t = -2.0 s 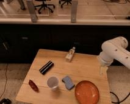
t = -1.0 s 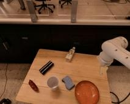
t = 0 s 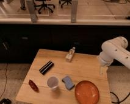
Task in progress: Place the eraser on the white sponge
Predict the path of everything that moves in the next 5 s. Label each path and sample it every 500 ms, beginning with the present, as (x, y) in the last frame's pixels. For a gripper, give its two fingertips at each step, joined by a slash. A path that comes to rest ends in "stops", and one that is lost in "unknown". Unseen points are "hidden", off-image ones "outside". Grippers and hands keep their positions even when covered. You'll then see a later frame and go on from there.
robot's right gripper: (100, 75)/(96, 60) (100, 75)/(96, 60) (100, 75)/(96, 60) (92, 74)/(87, 60) (84, 73)/(79, 59) (78, 71)/(72, 58) (73, 69)/(66, 57) (70, 68)/(63, 55) (67, 66)/(60, 55) (65, 65)/(57, 54) (64, 65)/(55, 55)

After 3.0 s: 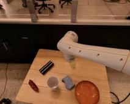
robot's right gripper: (73, 69)/(66, 57) (70, 68)/(63, 55) (67, 66)/(60, 55) (65, 65)/(57, 54) (64, 65)/(55, 55) (62, 65)/(53, 55) (60, 65)/(51, 56) (59, 65)/(50, 57) (58, 65)/(48, 58) (56, 66)/(46, 59) (56, 67)/(46, 60)

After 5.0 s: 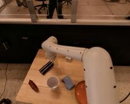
robot's right gripper: (56, 67)/(46, 60) (56, 67)/(46, 61) (55, 68)/(45, 62) (54, 69)/(44, 64) stops

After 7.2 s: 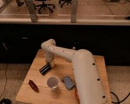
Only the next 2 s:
robot's right gripper: (52, 68)/(47, 65) (49, 67)/(49, 67) (49, 67)/(49, 67) (50, 67)/(49, 67) (51, 67)/(50, 67)

